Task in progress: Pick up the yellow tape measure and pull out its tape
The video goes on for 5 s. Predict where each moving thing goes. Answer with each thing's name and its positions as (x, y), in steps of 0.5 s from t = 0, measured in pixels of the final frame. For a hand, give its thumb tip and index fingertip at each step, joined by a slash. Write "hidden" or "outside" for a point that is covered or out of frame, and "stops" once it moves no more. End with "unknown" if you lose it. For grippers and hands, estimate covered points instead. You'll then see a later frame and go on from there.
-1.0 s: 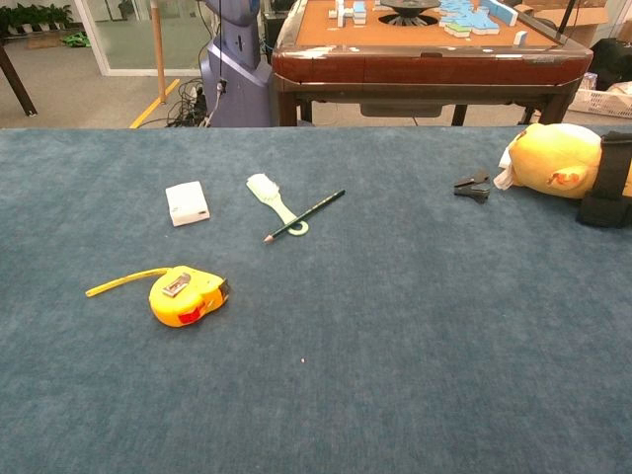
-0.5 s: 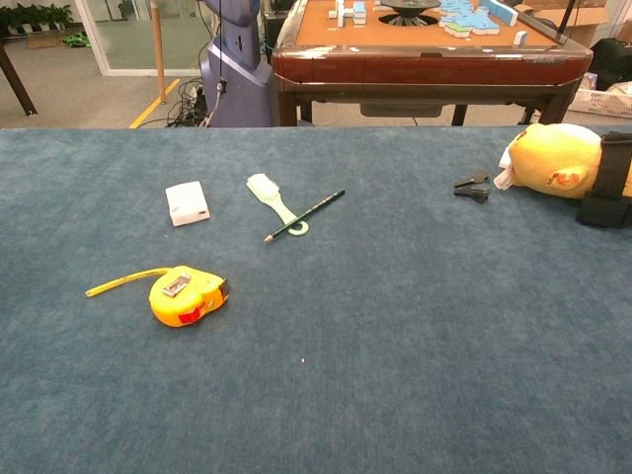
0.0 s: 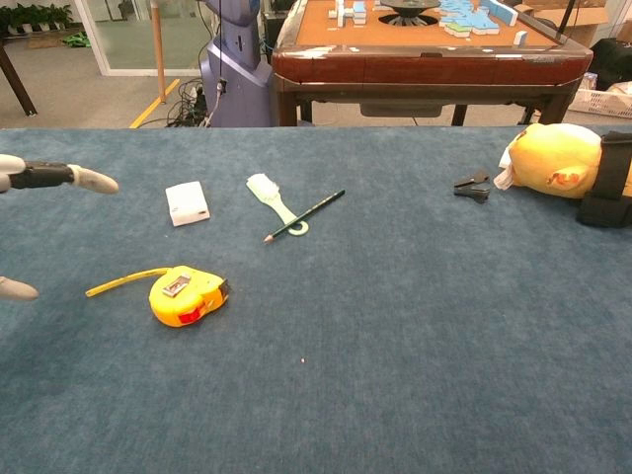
yellow tape measure: (187, 295) (187, 295) (187, 295) (187, 295) (187, 295) (186, 295) (187, 267) (193, 199) (207, 148) (218, 137) (230, 137)
left robot hand: (37, 294)/(117, 188) (117, 318)/(201, 230) (147, 327)/(218, 262) (157, 329)/(216, 276) (156, 325)/(209, 275) (159, 323)/(202, 273) (166, 299)/(197, 244) (177, 236)/(197, 176) (195, 190)/(207, 124) (209, 179)/(217, 113) (221, 179)/(226, 115)
right robot hand: outside outside outside outside outside outside outside (520, 92)/(506, 68) (466, 82)/(447, 69) (427, 45)/(392, 64) (389, 58)/(356, 70)

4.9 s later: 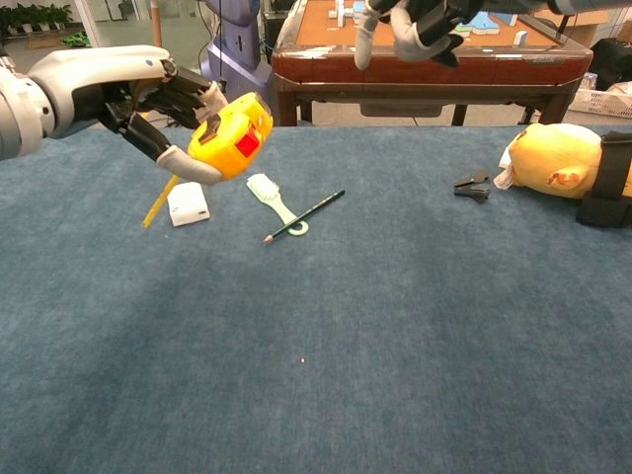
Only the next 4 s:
yellow tape measure: (230, 137) (230, 138) (230, 138) (231, 131) (231, 128) (227, 134) (224, 140) (221, 137) (207, 141)
left robot hand: (221, 179)/(226, 115) (221, 179)/(226, 116) (222, 178)/(226, 115) (226, 170)/(228, 109) (227, 168)/(228, 107) (220, 173)/(223, 111) (216, 180)/(220, 118) (212, 178)/(216, 115) (196, 181)/(202, 119)
right robot hand: (397, 49)/(361, 68) (356, 90)/(334, 77) (316, 115)/(305, 83) (279, 118)/(274, 86) (260, 124)/(257, 92) (263, 119)/(262, 99) (263, 111)/(264, 103) (262, 96)/(263, 93) (282, 83)/(285, 78)

